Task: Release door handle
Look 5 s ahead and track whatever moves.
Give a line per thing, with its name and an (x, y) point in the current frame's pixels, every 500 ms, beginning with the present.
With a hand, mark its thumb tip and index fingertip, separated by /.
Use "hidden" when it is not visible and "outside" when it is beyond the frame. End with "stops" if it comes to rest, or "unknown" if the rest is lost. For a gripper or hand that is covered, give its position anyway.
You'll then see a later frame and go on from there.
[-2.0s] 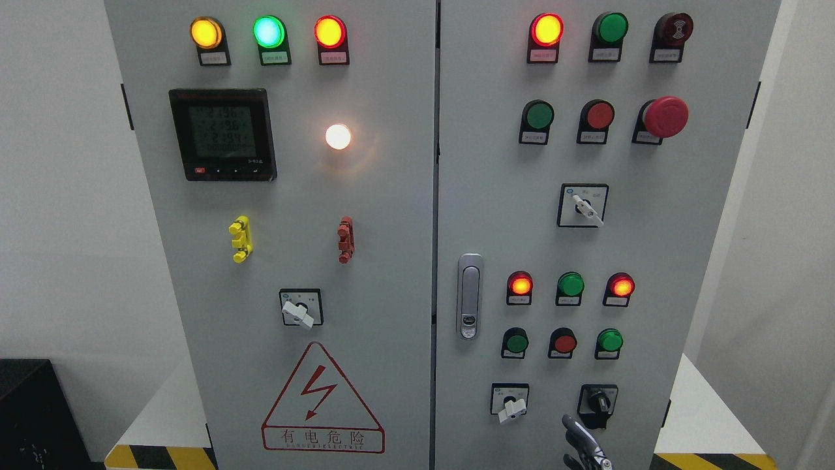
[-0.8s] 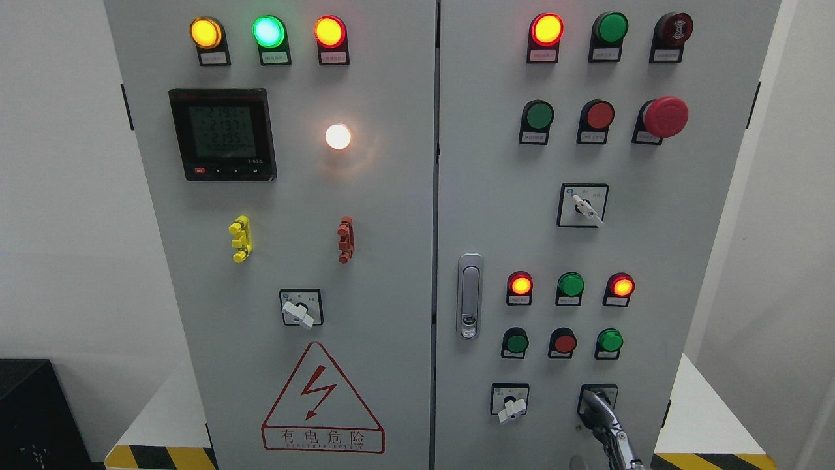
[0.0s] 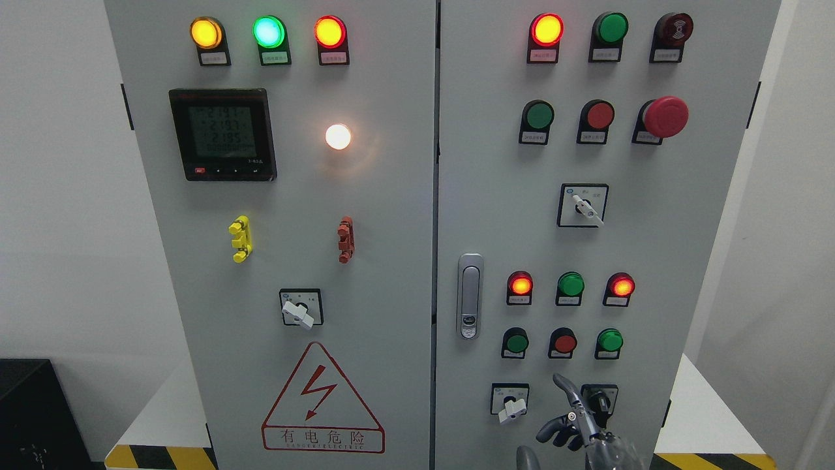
grey robot hand: (523, 448)/(556, 377) (510, 440)/(548, 367) (491, 416)/(529, 348) (474, 407)/(510, 337) (463, 403)/(498, 332) (455, 402)/(488, 330) (451, 397)/(484, 325) (442, 394)/(470, 321) stops

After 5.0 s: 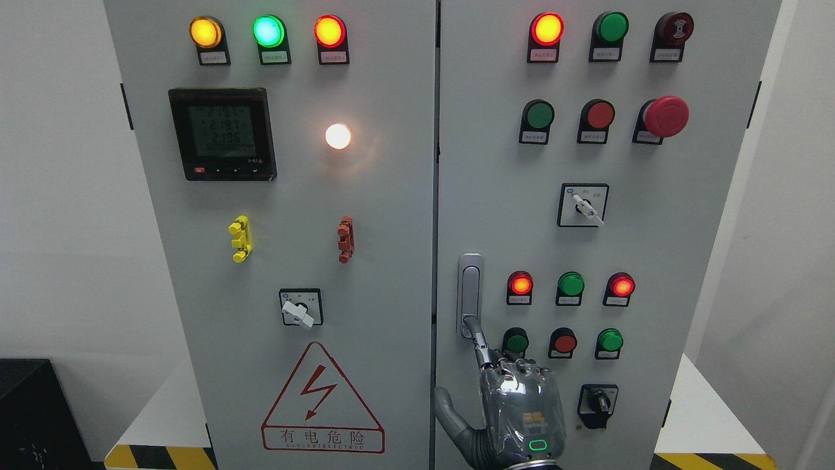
robot's right hand: (462, 389) (463, 389) (462, 392) (461, 395) (462, 398) (462, 400) (462, 402) stops

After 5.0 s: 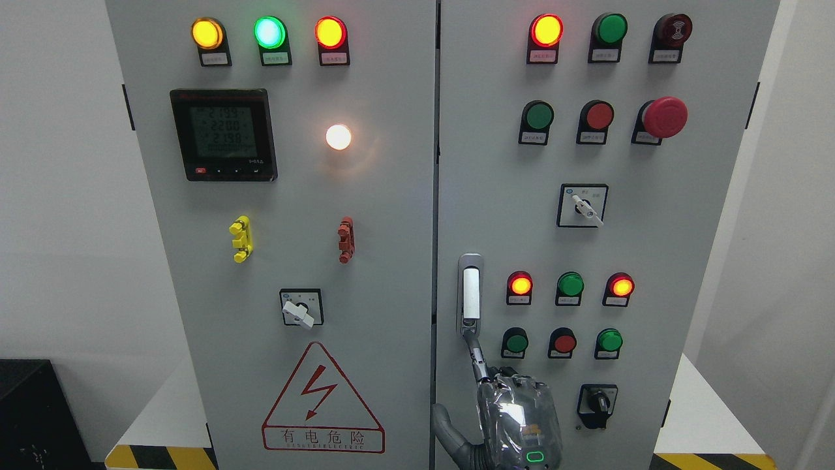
grey robot hand: (436, 405)/(467, 330) (438, 401)/(468, 327) (440, 401)/(470, 329) (444, 403)/(474, 336) (447, 404)/(478, 360) (450, 398)/(484, 379) (453, 382)/(490, 382) (457, 359)/(494, 360) (458, 340)/(496, 343) (456, 330)/(495, 331) (451, 325)/(491, 326)

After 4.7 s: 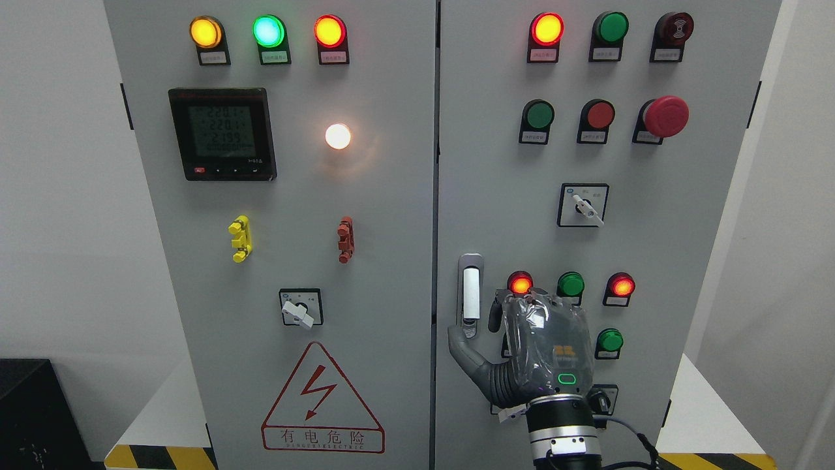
grey robot hand: (453, 326)/(493, 328) (450, 323)/(490, 325) (448, 320)/(487, 323) (453, 316)/(489, 320) (456, 317)/(491, 321) (458, 317)/(493, 321) (461, 315)/(497, 321) (465, 313)/(500, 321) (468, 311)/(504, 320) (472, 312)/(508, 319) (476, 313)/(511, 318)

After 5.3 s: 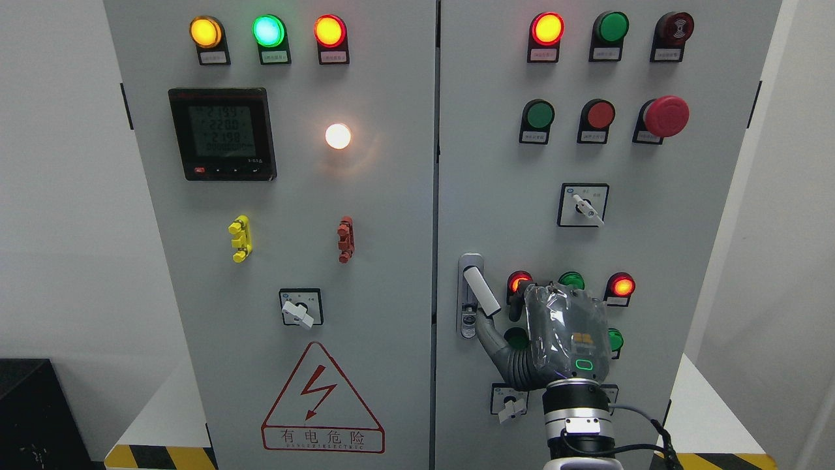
grey robot hand: (479, 313)/(513, 317) (483, 311)/(517, 316) (487, 308)/(519, 313) (489, 305)/(522, 311) (493, 300)/(524, 307) (494, 295)/(527, 303) (495, 294)/(528, 302) (496, 294)/(528, 302) (496, 297)/(527, 306) (496, 311)/(525, 321) (502, 352)/(532, 353)

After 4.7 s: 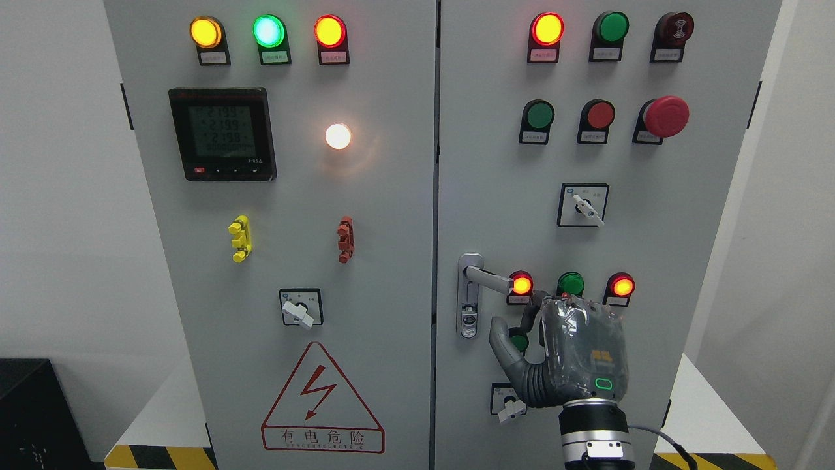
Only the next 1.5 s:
grey robot hand: (496, 319)/(524, 329) (507, 375)/(536, 369) (534, 384)/(573, 345) (558, 383)/(607, 313)

